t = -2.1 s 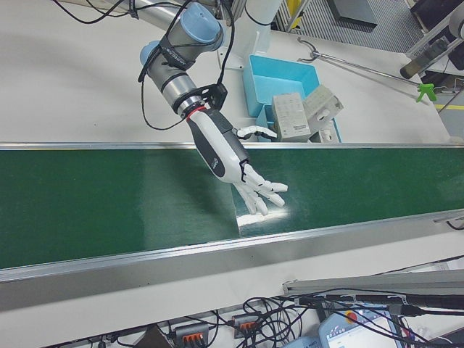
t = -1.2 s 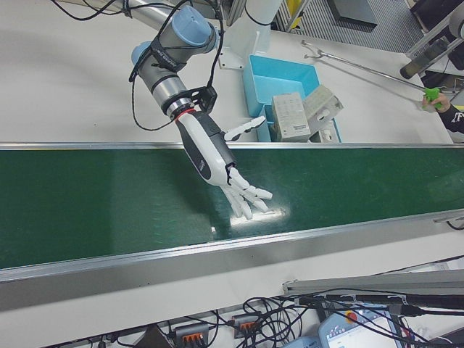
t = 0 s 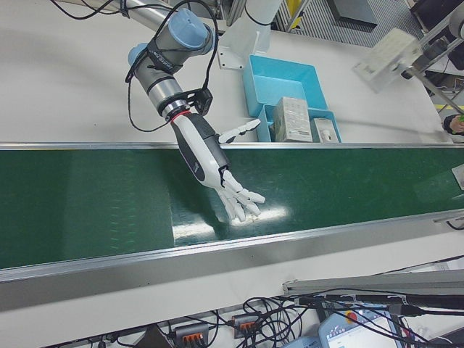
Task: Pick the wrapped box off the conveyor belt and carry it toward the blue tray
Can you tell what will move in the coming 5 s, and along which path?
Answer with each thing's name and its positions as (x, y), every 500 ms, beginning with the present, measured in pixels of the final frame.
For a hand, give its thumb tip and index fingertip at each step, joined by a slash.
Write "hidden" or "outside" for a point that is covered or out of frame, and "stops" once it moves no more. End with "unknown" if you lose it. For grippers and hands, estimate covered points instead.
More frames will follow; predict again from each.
large plastic-wrapped box: (463, 170) (463, 170) (463, 170) (462, 171) (458, 171) (451, 171) (445, 171) (440, 172) (434, 172) (427, 172) (419, 173)
reacher tool with green handle: (438, 93) (415, 93) (392, 94) (384, 93) (387, 91) (361, 85) (359, 92) (366, 103) (373, 114) (419, 103) (440, 97)
small white box: (387, 59) (389, 79) (391, 98) (392, 107) stops
small white box with printed text: (292, 122) (292, 122) (292, 122) (292, 122) (292, 122) (292, 122) (294, 123) (296, 125) (298, 127) (356, 123) (400, 125)
white five-fingered robot hand: (260, 121)/(265, 200) (260, 120)/(265, 200) (260, 119)/(265, 199) (259, 119)/(265, 200) (258, 120)/(264, 200) (258, 119)/(264, 200) (258, 119)/(264, 200) (259, 120)/(264, 200) (259, 121)/(264, 200) (264, 125)/(271, 195) (265, 127)/(273, 192)
person's right hand: (461, 120)/(452, 125) (457, 114)/(448, 118) (452, 108)/(443, 111) (450, 100)/(441, 102) (451, 92)/(442, 92) (437, 96)/(427, 94) (434, 102)/(424, 100) (436, 107)/(425, 106) (438, 111)/(427, 113) outside outside

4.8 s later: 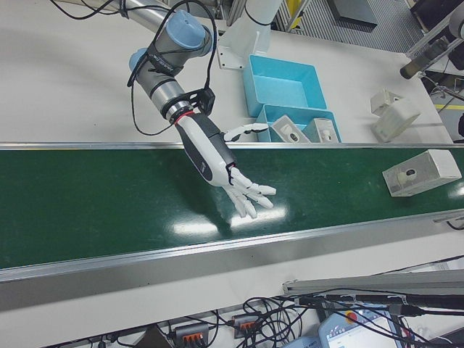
large plastic-wrapped box: (422, 173) (413, 173) (404, 173) (396, 174) (387, 174) (378, 175) (368, 175) (358, 175) (347, 176) (335, 176) (323, 177)
reacher tool with green handle: (451, 94) (418, 103) (391, 111) (388, 114) (386, 118) (384, 116) (382, 104) (381, 92) (396, 89) (426, 92) (456, 95)
small white box with printed text: (396, 120) (409, 134) (419, 144) stops
small white box: (289, 134) (289, 134) (289, 134) (288, 134) (288, 135) (288, 135) (289, 136) (291, 136) (313, 127) (351, 110) (389, 93)
white five-fingered robot hand: (268, 127)/(276, 191) (262, 126)/(270, 193) (256, 127)/(263, 194) (251, 132)/(258, 196) (247, 137)/(252, 199) (246, 141)/(250, 202) (252, 144)/(255, 208) (258, 147)/(261, 214) stops

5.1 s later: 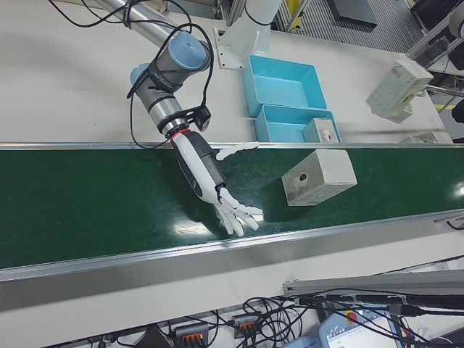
large plastic-wrapped box: (320, 177) (307, 177) (294, 177) (281, 178) (271, 177) (260, 177) (253, 176) (285, 152) (322, 119) (343, 93) (363, 66)
reacher tool with green handle: (463, 96) (428, 87) (391, 77) (369, 72) stops
small white box with printed text: (419, 144) (419, 144) (419, 144) (420, 141) (423, 133) (426, 125) (440, 116) (438, 101) (429, 94) stops
small white box: (399, 88) (393, 101) (388, 113) (384, 120) stops
white five-fingered robot hand: (258, 144)/(262, 212) (258, 145)/(262, 213) (259, 146)/(262, 213) (258, 147)/(261, 214) (257, 148)/(261, 213) (256, 148)/(260, 213) (254, 149)/(258, 205) (288, 127)/(285, 183) (324, 95)/(321, 154) (337, 70)/(344, 126) (351, 45)/(367, 97)
person's right hand: outside outside outside (445, 114)/(440, 102) (442, 121)/(438, 107) (439, 128)/(435, 112) outside outside outside outside (437, 99)/(437, 79)

